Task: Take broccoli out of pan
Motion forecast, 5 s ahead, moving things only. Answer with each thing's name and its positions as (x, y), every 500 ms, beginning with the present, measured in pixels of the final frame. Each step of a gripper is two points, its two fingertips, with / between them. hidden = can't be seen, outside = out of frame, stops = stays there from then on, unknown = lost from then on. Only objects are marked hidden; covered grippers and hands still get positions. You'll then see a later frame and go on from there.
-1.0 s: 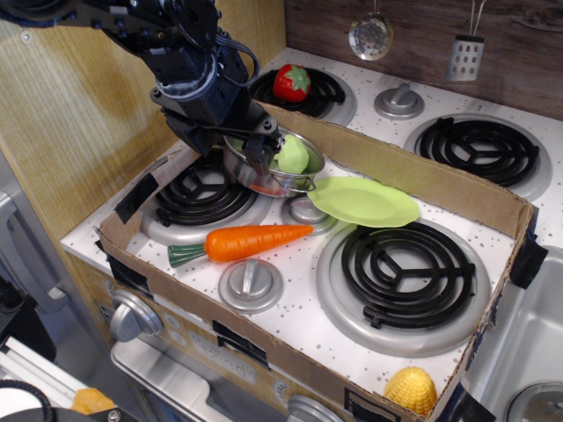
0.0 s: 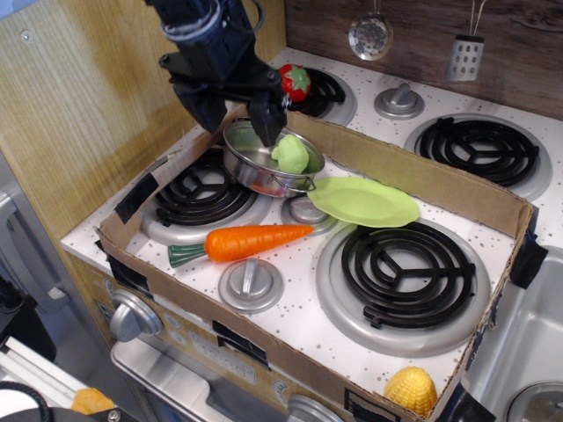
green toy broccoli: (291, 155) (291, 155) (291, 155) (291, 155) (290, 155) (289, 156) (287, 158) (290, 152) (293, 146) (309, 221) (303, 269)
black robot gripper: (212, 132)/(268, 146) (231, 132)/(283, 145) (249, 133)/(297, 144) (258, 139)/(304, 151) (261, 149)/(307, 163) (264, 158)/(307, 172) (270, 166)/(298, 173) (268, 165)/(305, 172) (266, 164)/(312, 171) (284, 240)/(331, 244) (279, 292)/(327, 291)

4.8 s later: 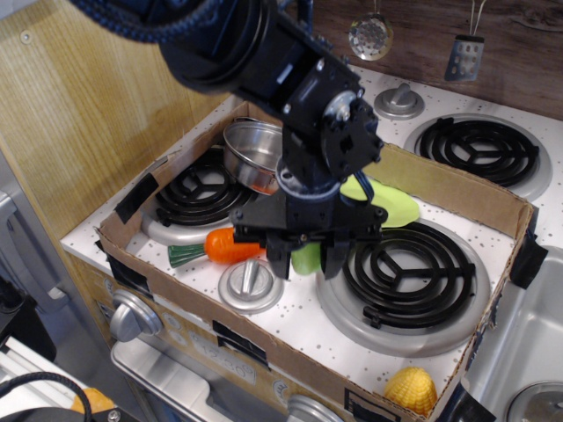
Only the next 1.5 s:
green toy broccoli: (305, 255) (299, 287) (295, 309) (291, 326)
black robot gripper: (281, 277)/(330, 278) (275, 302)/(326, 301) (264, 277)/(332, 278) (256, 258)/(337, 260)

